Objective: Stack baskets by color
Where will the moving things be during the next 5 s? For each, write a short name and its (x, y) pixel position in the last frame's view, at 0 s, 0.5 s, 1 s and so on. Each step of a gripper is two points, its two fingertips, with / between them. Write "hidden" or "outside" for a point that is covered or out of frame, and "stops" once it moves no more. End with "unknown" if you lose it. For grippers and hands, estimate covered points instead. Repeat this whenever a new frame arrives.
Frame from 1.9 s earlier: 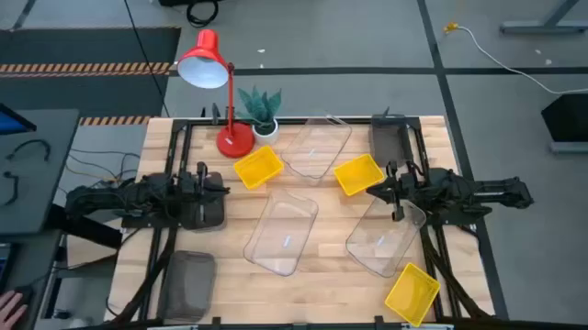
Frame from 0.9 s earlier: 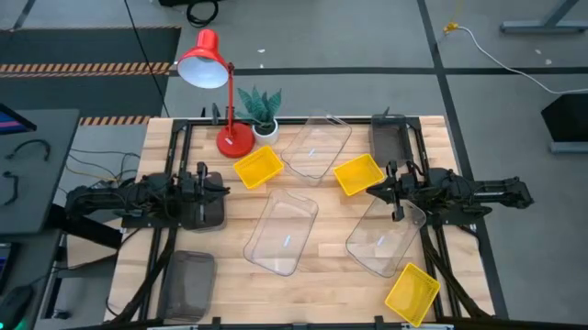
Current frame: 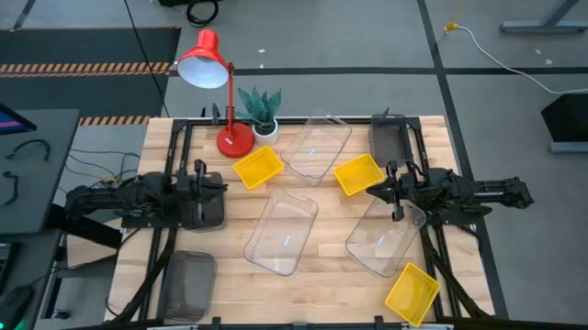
clear plastic bin: (281, 232) (281, 232) (281, 232) (281, 232) (281, 232) (283, 230) (289, 227) (298, 206) (316, 159) (324, 139) (321, 143)
robot's left gripper: (227, 186)/(227, 188) (235, 180)/(235, 182) (274, 199)/(274, 200) (260, 243)/(255, 252) (262, 258)/(255, 275) (268, 260)/(264, 268) (270, 259)/(269, 260) (275, 231)/(275, 232) (297, 182)/(297, 183) (301, 160)/(301, 160) (295, 170)/(295, 170)

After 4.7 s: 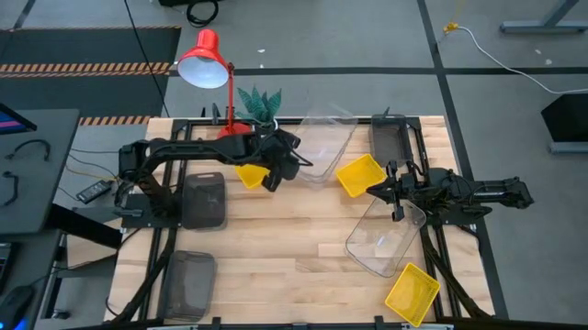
clear plastic bin: (322, 141) (320, 145) (318, 148) (315, 151) (309, 153) stops
clear plastic bin: (320, 151) (318, 152) (316, 154) (314, 155) (309, 157) stops
yellow basket: (258, 167) (256, 167) (255, 167) (253, 167) (252, 166) (252, 166) (252, 166) (252, 166) (250, 170) (251, 197) (259, 224)
robot's left gripper: (298, 168)/(298, 168) (294, 169)/(294, 169) (300, 158)/(296, 169) (303, 170)/(302, 173) (310, 159)/(309, 161) (273, 223)/(273, 224) (244, 211)/(245, 214) (244, 179)/(243, 192) (250, 191)/(250, 192) (268, 213)/(268, 214) (279, 253)/(279, 253)

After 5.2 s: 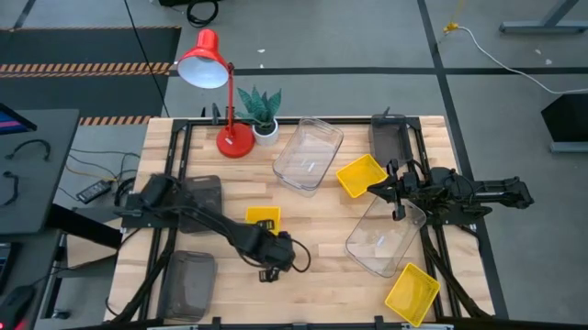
clear plastic bin: (309, 153) (309, 153) (309, 153) (311, 170) (301, 194) (294, 205) (289, 213) (287, 216) stops
clear plastic bin: (309, 157) (309, 157) (309, 157) (311, 173) (301, 196) (294, 207) (289, 214) (287, 217) stops
yellow basket: (262, 229) (262, 229) (262, 229) (262, 229) (261, 229) (255, 230) (248, 232) (245, 232) stops
dark gray basket: (200, 204) (200, 204) (200, 204) (200, 204) (200, 204) (200, 204) (200, 204) (201, 204) (201, 203) (201, 202) (226, 197)
robot's left gripper: (274, 251)/(274, 253) (297, 207)/(296, 222) (301, 180)/(296, 192) (306, 203)/(306, 204) (312, 236)/(312, 237) (304, 248)/(304, 249) (302, 253)/(304, 260) (255, 258)/(256, 273) (214, 234)/(218, 247) (209, 220)/(212, 231) (214, 226)/(214, 227)

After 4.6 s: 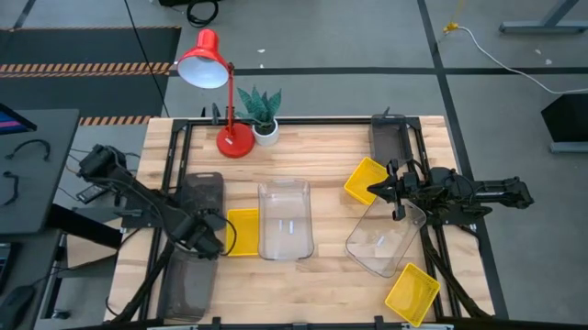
clear plastic bin: (286, 219) (286, 219) (286, 219) (284, 219) (279, 218) (268, 218) (262, 217) (262, 217) (262, 217) (271, 218) (277, 218)
clear plastic bin: (286, 220) (286, 220) (286, 220) (284, 220) (279, 219) (268, 219) (262, 218) (262, 218) (262, 218) (271, 219) (277, 219)
yellow basket: (242, 232) (242, 232) (242, 232) (240, 232) (237, 230) (226, 228) (220, 227) (220, 227) (220, 227) (228, 227) (236, 223)
dark gray basket: (201, 202) (232, 196) (262, 190) (291, 191) (317, 201) (321, 208) (322, 211) stops
robot's left gripper: (208, 221)/(211, 231) (215, 225)/(215, 226) (239, 212)/(239, 212) (324, 236)/(324, 237) (342, 234)/(342, 234) (330, 234)/(331, 235) (325, 238)/(325, 245) (264, 224)/(265, 231) (216, 211)/(216, 211) (238, 232)/(238, 232) (252, 223)/(252, 224)

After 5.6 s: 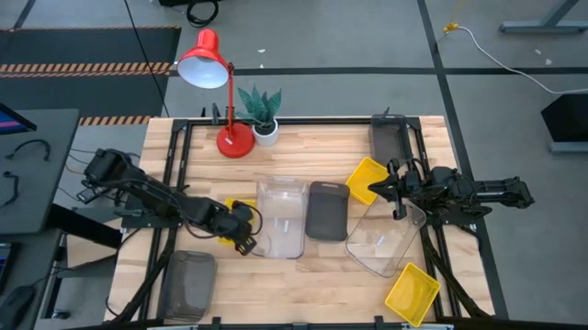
dark gray basket: (390, 141) (390, 141) (390, 141) (390, 141) (390, 141) (390, 141) (390, 141) (392, 131) (383, 137) (356, 178) (339, 202)
robot's left gripper: (248, 234)/(248, 234) (255, 228)/(255, 228) (244, 214)/(244, 214) stops
robot's right gripper: (368, 188)/(368, 186) (368, 188)/(368, 186) (368, 188)/(368, 186) (377, 179)/(377, 178) (367, 160)/(367, 159) (370, 155)/(372, 153) (372, 163)/(377, 155) (378, 159)/(379, 158) (378, 151)/(378, 151) (334, 223)/(334, 223) (326, 232)/(326, 232)

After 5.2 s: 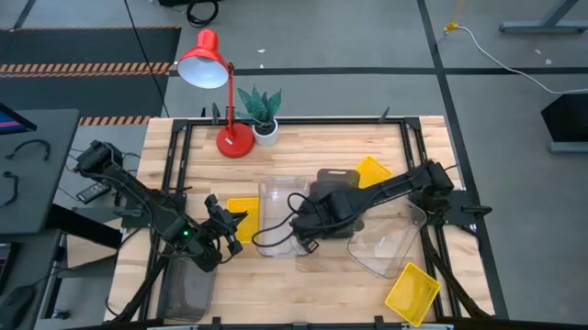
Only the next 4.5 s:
yellow basket: (368, 179) (368, 179) (368, 179) (368, 179) (367, 179) (367, 179) (368, 179) (362, 180) (345, 180) (328, 181)
dark gray basket: (339, 200) (337, 203) (336, 209) (334, 214) (330, 217) stops
robot's left gripper: (248, 213)/(248, 214) (247, 217)/(248, 218) (247, 216)/(248, 217) (247, 215)/(248, 217) (247, 216)/(248, 217) (247, 216)/(248, 217) (247, 216)/(248, 217) (248, 216)/(248, 217) (248, 216)/(248, 217) (270, 221)/(271, 223)
robot's right gripper: (320, 229)/(321, 228) (319, 234)/(319, 233) (317, 241)/(317, 241) (319, 242)/(320, 241) (319, 239)/(322, 230) (357, 214)/(360, 207) (357, 198)/(361, 188) (358, 193)/(360, 187) (367, 179)/(368, 178) (330, 204)/(330, 203)

